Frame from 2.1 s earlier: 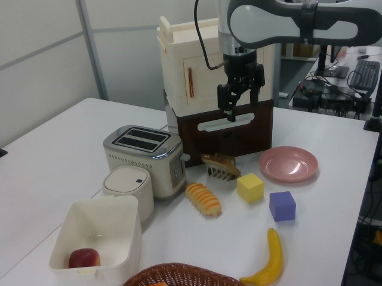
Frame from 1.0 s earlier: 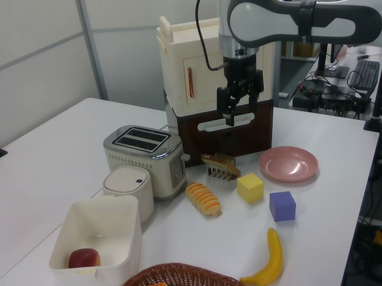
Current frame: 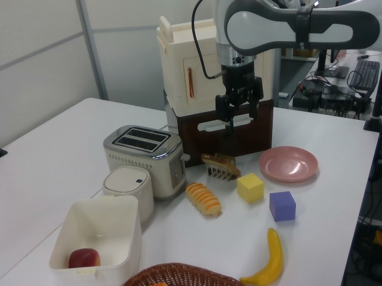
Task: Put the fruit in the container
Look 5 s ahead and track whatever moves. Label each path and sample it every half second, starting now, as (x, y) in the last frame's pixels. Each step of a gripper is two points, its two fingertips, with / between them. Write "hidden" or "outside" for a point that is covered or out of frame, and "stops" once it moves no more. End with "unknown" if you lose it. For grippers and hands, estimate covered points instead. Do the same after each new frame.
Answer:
gripper: (253, 118)/(231, 132) (261, 129)/(237, 142) (267, 164)/(244, 179) (278, 182)/(252, 196) (289, 198)/(262, 212) (296, 212)/(272, 230) (283, 225)/(260, 244) (279, 228)/(256, 247) (285, 230)/(259, 247) (282, 230)/(252, 240) (285, 243)/(256, 256)

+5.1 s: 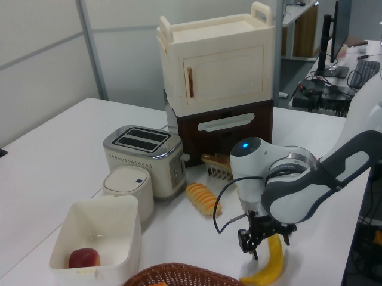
yellow banana: (270, 263) (273, 263) (250, 239) (225, 208) (207, 176) (186, 173) (156, 189) (122, 200) (110, 215) (113, 220) (112, 238)
gripper: (286, 244)/(257, 257) (277, 250)/(265, 255) (271, 245)/(260, 250) (228, 195)/(217, 197) (210, 164)/(200, 168) (182, 167)/(174, 173) (149, 177)/(141, 184) (116, 189)/(107, 196) (105, 201)/(97, 208) (108, 205)/(99, 213) (116, 209)/(103, 222)

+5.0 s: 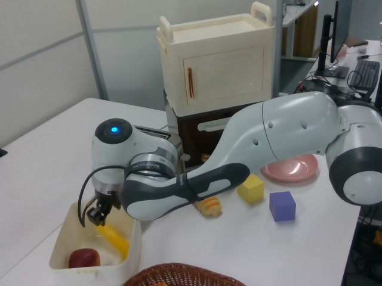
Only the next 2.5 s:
gripper: (116, 208)/(102, 222) (130, 162)/(106, 182) (215, 107)/(191, 125) (259, 93)/(235, 107) (260, 100)/(237, 115) (259, 102)/(237, 116)

